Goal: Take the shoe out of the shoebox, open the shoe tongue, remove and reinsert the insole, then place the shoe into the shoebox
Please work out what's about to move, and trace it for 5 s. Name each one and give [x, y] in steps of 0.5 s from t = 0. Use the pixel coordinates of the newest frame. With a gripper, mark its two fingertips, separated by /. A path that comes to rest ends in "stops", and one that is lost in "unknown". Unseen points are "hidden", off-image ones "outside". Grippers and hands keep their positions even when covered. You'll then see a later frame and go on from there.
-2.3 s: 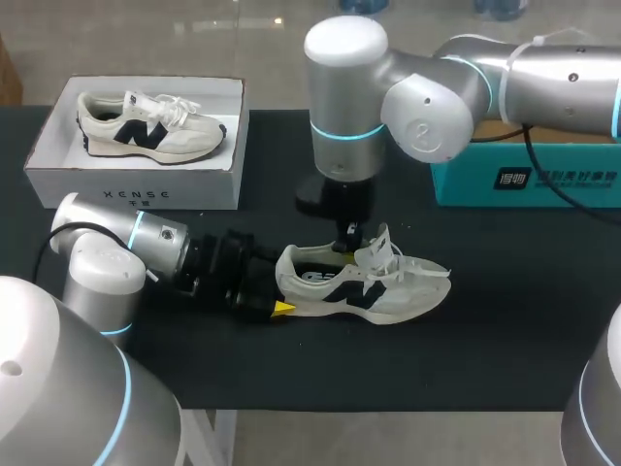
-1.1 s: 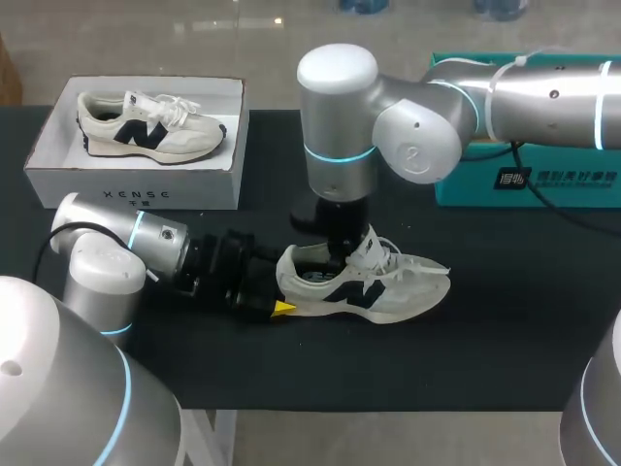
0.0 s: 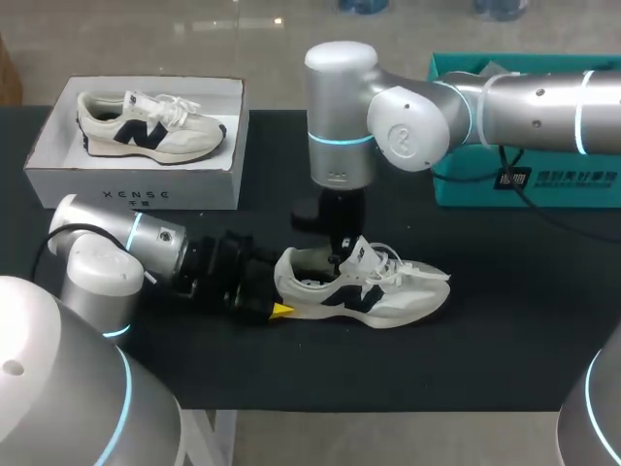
black and blue insole: [363, 292] [364, 288] [364, 282] [365, 267] [343, 262] [335, 228] [329, 233] [327, 239] [329, 218] [331, 196] [341, 155]
robot's right gripper: [346, 288]/[346, 288] [347, 277]/[347, 277] [357, 265]/[357, 265] [365, 247]/[365, 247] [337, 238]/[337, 238] [329, 190]/[329, 190] [320, 200]/[320, 200] [317, 222]/[318, 210] [315, 220]/[316, 217] [323, 188]/[323, 186] [345, 132]/[346, 130]

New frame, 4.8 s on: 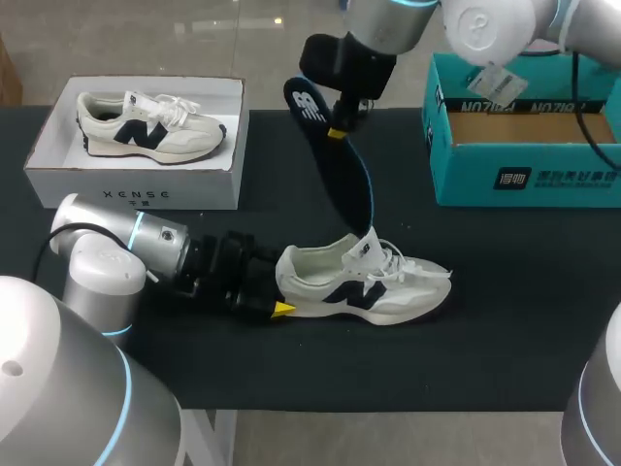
black and blue insole: [337, 159] [347, 150] [356, 146] [364, 151] [391, 143] [408, 118] [386, 109] [379, 105] stops
robot's left gripper: [299, 273]/[294, 308] [299, 273]/[294, 308] [299, 273]/[294, 308] [299, 273]/[294, 308] [299, 273]/[294, 308] [299, 273]/[294, 308] [299, 273]/[294, 308] [300, 269]/[294, 310] [291, 272]/[285, 316] [270, 259]/[262, 303] [258, 237]/[248, 283]
robot's right gripper: [335, 139]/[335, 137] [349, 133]/[349, 131] [348, 133]/[348, 131] [364, 143]/[364, 141] [398, 134]/[398, 133] [419, 108]/[419, 107] [393, 99]/[393, 98] [387, 95]/[387, 94] stops

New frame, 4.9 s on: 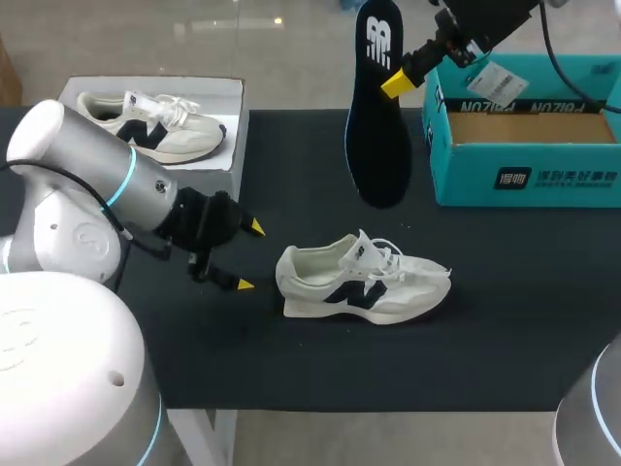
black and blue insole: [378, 105] [378, 105] [378, 105] [386, 106] [390, 105] [390, 105] [390, 105] [390, 105] [393, 102] [401, 97] [403, 96]
robot's left gripper: [259, 240]/[250, 285] [259, 218]/[247, 265] [256, 216]/[244, 264] [256, 217]/[243, 264] [260, 214]/[248, 263] [296, 213]/[286, 260] [319, 222]/[311, 264] [325, 241]/[320, 265] [318, 258]/[318, 259] [320, 260]/[320, 262] [324, 262]/[324, 264]
robot's right gripper: [387, 95]/[386, 94] [387, 95]/[386, 94] [387, 95]/[386, 94] [396, 94]/[396, 93] [399, 94]/[399, 93] [399, 94]/[399, 93] [399, 94]/[399, 93] [399, 94]/[399, 93] [401, 91]/[401, 90] [412, 84]/[412, 83] [412, 84]/[412, 83]

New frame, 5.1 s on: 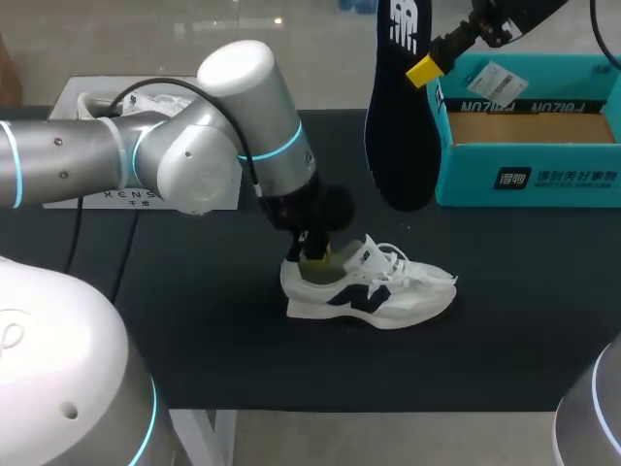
white sneaker with navy logo: [367, 286] [355, 286] [346, 287] [349, 296] [357, 302] [364, 304] [369, 306] stops
black and blue insole: [403, 96] [403, 96] [403, 97] [407, 102] [409, 106] stops
robot's left gripper: [325, 262]/[325, 263] [332, 238]/[331, 239] [334, 226]/[333, 226] [353, 238]/[352, 238] [367, 254]/[365, 254] [380, 254]/[379, 254] [403, 229]/[373, 248] [378, 186]/[347, 227] [350, 158]/[335, 210] [341, 143]/[343, 199] [340, 144]/[348, 199]
robot's right gripper: [412, 84]/[412, 83] [412, 84]/[412, 83] [412, 83]/[412, 82] [417, 86]/[417, 85] [422, 93]/[422, 93] stops

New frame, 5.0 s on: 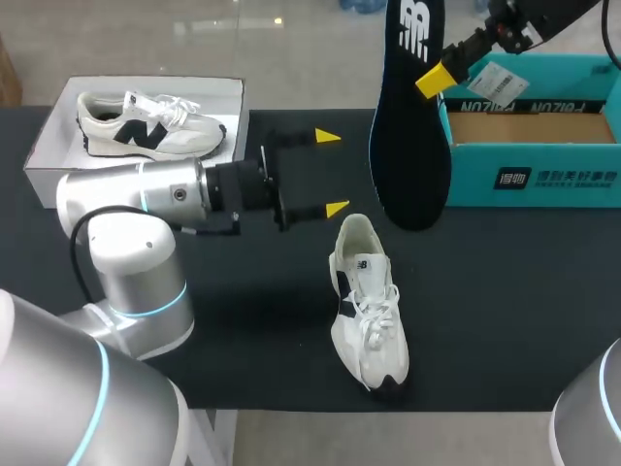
black and blue insole: [411, 109] [411, 109] [448, 118] [448, 166] [441, 182] [418, 187] [392, 194] [377, 190] [369, 189] [364, 191] [359, 194]
robot's left gripper: [340, 144]/[348, 199] [340, 144]/[348, 200] [346, 145]/[353, 201] [359, 148]/[367, 201] [354, 151]/[361, 198] [354, 157]/[357, 197] [355, 161]/[357, 198] [355, 166]/[357, 202] [360, 179]/[361, 192] [359, 186]/[359, 187] [352, 192]/[352, 194]
robot's right gripper: [422, 94]/[422, 93] [422, 94]/[422, 93] [461, 101]/[460, 101] [474, 158]/[473, 158] [453, 157]/[453, 158] [424, 161]/[424, 162] [394, 168]/[393, 169] [377, 164]/[377, 165] [371, 159]/[371, 160] [368, 159]/[368, 161] [395, 156]/[396, 169]

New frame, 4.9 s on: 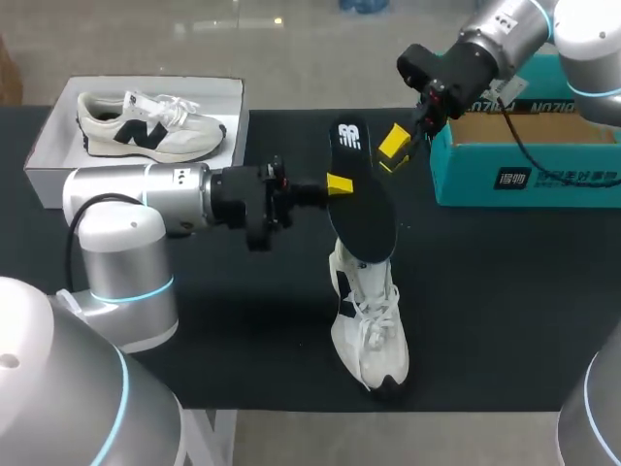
black and blue insole: [359, 192] [360, 200] [365, 207] [362, 207] [360, 207] [360, 208] [356, 211] [341, 206] [331, 199] [331, 195] [339, 187]
robot's left gripper: [352, 190]/[352, 191] [353, 195]/[353, 197] [358, 201]/[358, 203] [354, 206]/[353, 208] [354, 202]/[354, 204] [353, 202]/[353, 204] [353, 205]/[353, 206] [328, 200]/[328, 202] [328, 190]/[328, 192] [325, 194]/[325, 196] [335, 188]/[335, 190]
robot's right gripper: [386, 157]/[386, 169] [424, 159]/[431, 163] [421, 166]/[443, 146] [429, 161]/[457, 131] stops

